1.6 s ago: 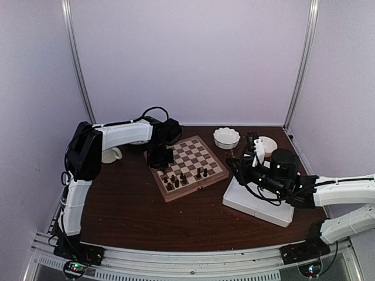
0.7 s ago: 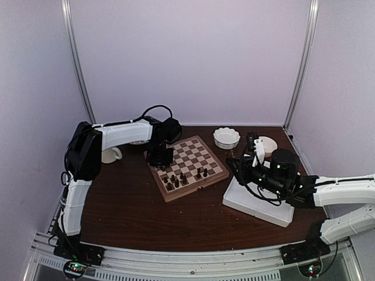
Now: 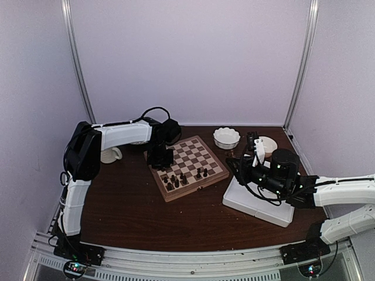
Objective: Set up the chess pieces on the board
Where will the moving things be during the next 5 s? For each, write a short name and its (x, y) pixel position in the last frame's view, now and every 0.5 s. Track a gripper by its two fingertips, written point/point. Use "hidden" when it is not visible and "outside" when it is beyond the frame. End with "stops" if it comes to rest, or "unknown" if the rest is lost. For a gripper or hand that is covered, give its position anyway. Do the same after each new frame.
small dark chess piece: (230, 155) hidden hidden hidden (257, 170) (257, 170) hidden hidden hidden hidden hidden
robot's left gripper: (160, 169)/(166, 169) (160, 170)/(164, 170) (158, 167)/(161, 167) (160, 164)/(163, 165) (164, 162)/(167, 162) (172, 153)/(174, 154) (168, 164)/(170, 165) (160, 165)/(162, 166) (159, 168)/(162, 169) (159, 170)/(164, 171) (155, 163)/(163, 165)
robot's right gripper: (227, 160)/(230, 159) (228, 159)/(230, 159) (248, 158)/(251, 158) (258, 167)/(263, 169) (253, 159)/(262, 162) (221, 158)/(228, 159) (219, 162)/(225, 163) stops

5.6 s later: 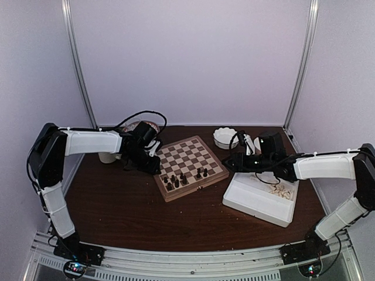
dark chess pawn: (159, 172) (159, 172) (159, 172) (159, 172) hidden hidden hidden hidden hidden hidden (189, 173)
robot's left gripper: (152, 170)/(159, 173) (158, 170)/(162, 171) (158, 169)/(161, 169) (158, 169)/(160, 170) (157, 170)/(159, 171) (168, 161)/(170, 162) (188, 159)/(190, 160) (192, 165)/(193, 166) (193, 168)/(194, 169) (192, 170)/(193, 172) (191, 171)/(193, 173)
robot's right gripper: (222, 162)/(228, 163) (222, 162)/(228, 163) (222, 162)/(228, 163) (222, 162)/(228, 163) (222, 162)/(228, 163) (223, 161)/(229, 162) (228, 162)/(234, 162) (230, 160)/(236, 160) stops

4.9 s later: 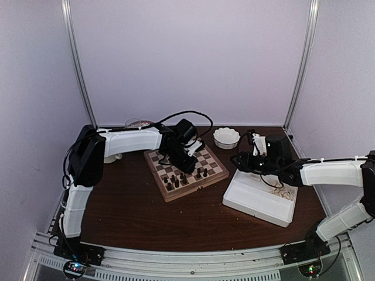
tall dark chess piece: hidden hidden hidden hidden (244, 163) (244, 163) (244, 163) (246, 164) (247, 157) (235, 156) (215, 165)
robot's left gripper: (191, 171)/(193, 172) (190, 171)/(193, 173) (189, 170)/(193, 173) (183, 156)/(190, 161) (138, 161)/(158, 172) (124, 156)/(146, 163) (126, 155)/(148, 163) (128, 157)/(149, 165) (132, 159)/(152, 168) (151, 165)/(166, 177) (165, 168)/(175, 182)
robot's right gripper: (231, 159)/(237, 159) (231, 159)/(237, 160) (231, 160)/(237, 160) (232, 157)/(238, 158) (244, 158)/(251, 159) (245, 163)/(251, 165) (243, 161)/(248, 163) (245, 162)/(247, 163) (248, 154)/(250, 155) (230, 153)/(231, 153) (210, 163)/(211, 161)

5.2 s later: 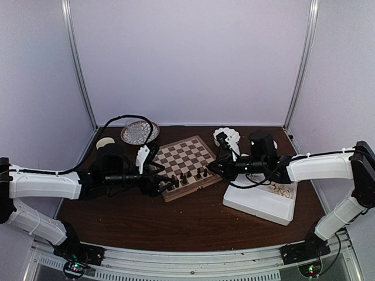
tall dark chess piece: (208, 168) hidden hidden hidden (203, 200) (202, 200) (200, 198) (195, 204) (190, 211) (187, 215) (187, 215)
robot's left gripper: (164, 168)/(175, 182) (151, 161)/(167, 171) (147, 162)/(164, 172) (148, 163)/(165, 173) (148, 163)/(165, 173) (148, 162)/(165, 173) (152, 166)/(165, 182) (171, 186)/(173, 211) (185, 204)/(181, 226) (185, 208)/(182, 226) (185, 213)/(184, 220)
robot's right gripper: (208, 168)/(209, 166) (202, 201)/(204, 198) (198, 202)/(202, 196) (205, 200)/(211, 192) (207, 208)/(213, 201) (207, 205)/(210, 202) (208, 201)/(210, 199) (199, 209)/(200, 207) (195, 216)/(196, 214) (194, 220)/(194, 218) (192, 221)/(192, 219)

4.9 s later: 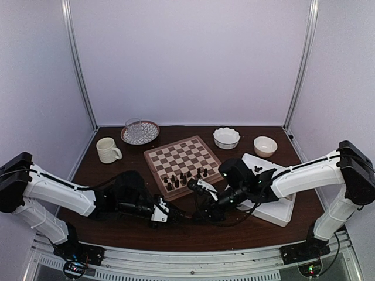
tall dark chess piece: (187, 216) (187, 205) (190, 194) (188, 194) (187, 195) (187, 197) (191, 205) (195, 203) (191, 176) (193, 175) (194, 178)
robot's left gripper: (185, 213)/(184, 221) (184, 203)/(184, 208) (185, 192)/(186, 197) (186, 193)/(187, 198) (186, 194)/(187, 199) (185, 189)/(188, 204) (162, 165)/(175, 189) (144, 156)/(164, 176) (124, 157)/(145, 164) stops
robot's right gripper: (192, 221)/(193, 219) (191, 219)/(194, 211) (191, 202)/(195, 194) (192, 197)/(194, 193) (193, 196)/(193, 193) (193, 196)/(194, 194) (197, 202)/(197, 200) (202, 206)/(202, 204) (195, 169)/(198, 168) (195, 171)/(197, 169) (196, 175)/(198, 173)

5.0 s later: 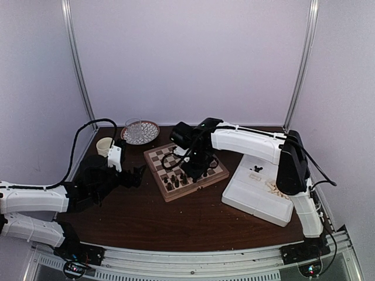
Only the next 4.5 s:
robot's left gripper: (125, 158)/(145, 165) (126, 158)/(146, 166) (126, 158)/(146, 166) (127, 158)/(147, 167) (127, 159)/(147, 167) (127, 159)/(147, 167) (132, 158)/(151, 168) stops
robot's right gripper: (196, 175)/(198, 173) (194, 173)/(196, 171) (193, 175)/(195, 173) (193, 174)/(195, 172) (190, 174)/(195, 170) (194, 154)/(199, 150) (207, 180)/(211, 177) (201, 177)/(201, 177) (201, 179)/(201, 179) (198, 178)/(198, 178)

